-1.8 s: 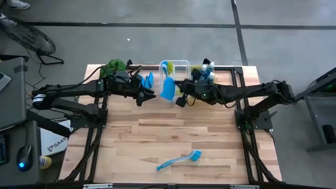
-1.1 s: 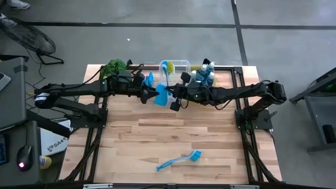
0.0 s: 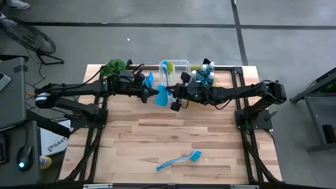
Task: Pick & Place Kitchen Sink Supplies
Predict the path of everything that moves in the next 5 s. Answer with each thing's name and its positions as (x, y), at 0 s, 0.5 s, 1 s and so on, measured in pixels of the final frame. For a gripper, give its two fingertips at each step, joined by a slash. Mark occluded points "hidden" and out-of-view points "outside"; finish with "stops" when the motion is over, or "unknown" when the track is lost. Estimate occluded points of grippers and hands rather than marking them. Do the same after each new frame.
blue sponge: (162, 95) (158, 92) (151, 83) (145, 75) (148, 78) (150, 80) (152, 82) (152, 82) stops
robot's left gripper: (158, 92)/(158, 92) (157, 90)/(157, 90) (148, 79)/(148, 79) (141, 71)/(141, 71) (146, 70)/(146, 70) (150, 74)/(150, 74) (151, 77)/(151, 77) (151, 77)/(151, 77) (150, 76)/(152, 77) (149, 75)/(152, 76) (150, 79)/(153, 81)
robot's right gripper: (165, 88)/(166, 88) (172, 83)/(176, 76) (184, 84)/(188, 77) (184, 85)/(189, 78) (184, 85)/(189, 78) (184, 85)/(189, 78) (184, 85)/(189, 78) (184, 85)/(189, 78) (184, 85)/(189, 79) (184, 89)/(189, 82) (186, 115)/(185, 107)

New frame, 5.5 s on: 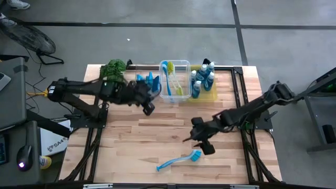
blue dish brush: (180, 160) (180, 160) (180, 160) (180, 160) (181, 160) (181, 154) (181, 138) (179, 102) (175, 79) (174, 71) (175, 74)
robot's left gripper: (151, 94)/(153, 97) (146, 111)/(148, 115) (140, 121)/(140, 124) (134, 118)/(133, 121) (134, 112)/(133, 115) (137, 113)/(136, 116) (136, 114)/(135, 116) (134, 112)/(134, 113) stops
robot's right gripper: (193, 146)/(190, 138) (190, 161)/(187, 153) (188, 163)/(185, 154) (190, 163)/(188, 155) (190, 162)/(189, 155) (190, 160)/(190, 157) (189, 148)/(190, 145) (186, 109)/(187, 107) (179, 82)/(180, 80) (173, 78)/(174, 77) (177, 83)/(178, 82)

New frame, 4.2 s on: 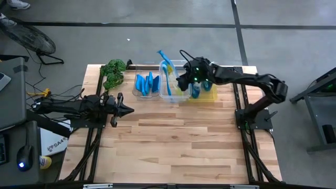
blue dish brush: (173, 70) (174, 72) (175, 75) (171, 79) stops
robot's right gripper: (177, 79)/(178, 78) (173, 78)/(174, 77) (177, 83)/(179, 82) (176, 85)/(180, 83) (185, 74)/(189, 71) (211, 87)/(211, 82) (207, 103)/(207, 98) (213, 107)/(211, 103) (209, 108)/(209, 104) (208, 111)/(208, 107) (208, 111)/(208, 107)

